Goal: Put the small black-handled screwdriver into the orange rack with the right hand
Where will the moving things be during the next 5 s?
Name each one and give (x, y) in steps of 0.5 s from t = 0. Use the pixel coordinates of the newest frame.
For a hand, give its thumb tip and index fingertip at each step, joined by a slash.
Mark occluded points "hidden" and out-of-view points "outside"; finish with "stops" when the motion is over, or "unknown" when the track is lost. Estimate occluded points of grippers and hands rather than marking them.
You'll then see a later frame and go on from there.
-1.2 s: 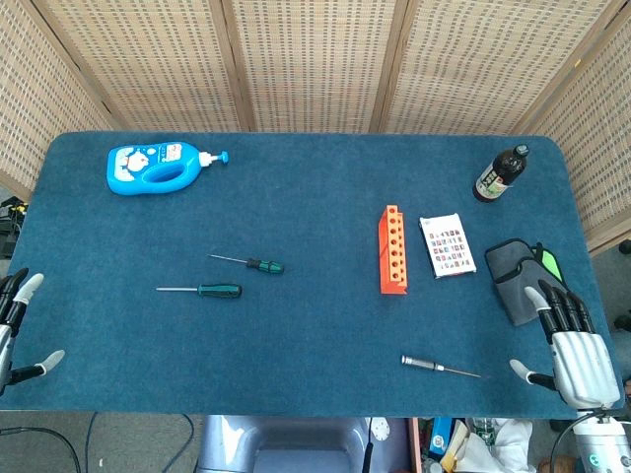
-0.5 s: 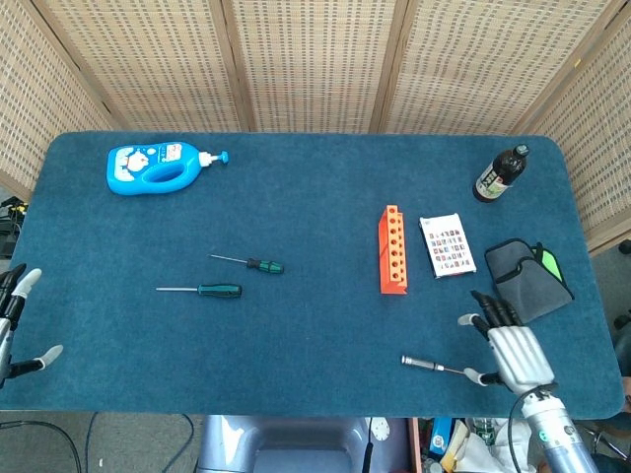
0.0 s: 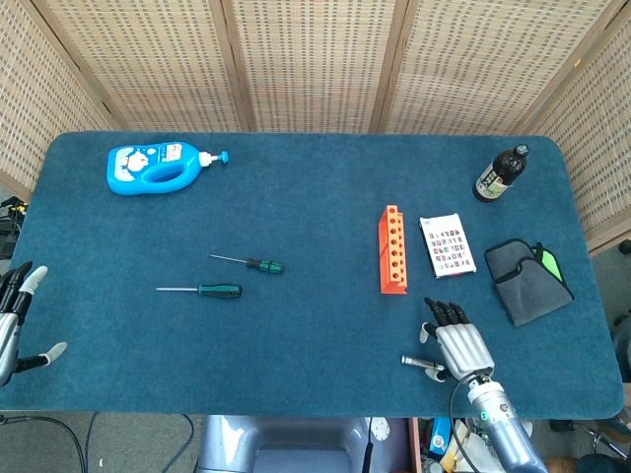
small black-handled screwdriver: (439, 368) (439, 368) (439, 367) (437, 364) (426, 342) (407, 290) (391, 241) (393, 234) stops
left robot hand: (65, 344)/(45, 268) (65, 344)/(46, 268) (65, 343)/(45, 267) (65, 343)/(46, 267) (68, 340)/(48, 263) (76, 327)/(56, 248) (81, 312)/(64, 231) (76, 314)/(55, 235) stops
right robot hand: (427, 371)/(423, 341) (417, 374)/(415, 352) (421, 370)/(420, 354) (420, 366)/(420, 354) (409, 347)/(408, 336) (396, 293)/(396, 279) (381, 241)/(385, 223) (387, 236)/(393, 217) (393, 232)/(399, 215) stops

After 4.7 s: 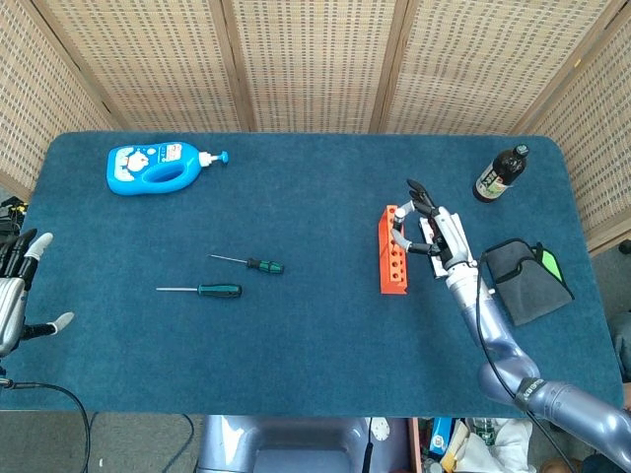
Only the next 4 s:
small black-handled screwdriver: (397, 231) (399, 236) (399, 245) (398, 250) stops
left robot hand: (72, 314)/(51, 235) (75, 315)/(55, 236) (76, 315)/(56, 236) (78, 315)/(60, 237) (78, 315)/(60, 237) (79, 316)/(61, 238) (70, 317)/(48, 239) (64, 324)/(40, 248) (63, 334)/(38, 260)
right robot hand: (392, 231)/(399, 213) (396, 236)/(401, 220) (396, 244)/(402, 229) (395, 249)/(400, 234) (394, 251)/(399, 236) (395, 253)/(398, 238) (397, 265)/(406, 216) (424, 288)/(433, 217) (462, 312)/(468, 240)

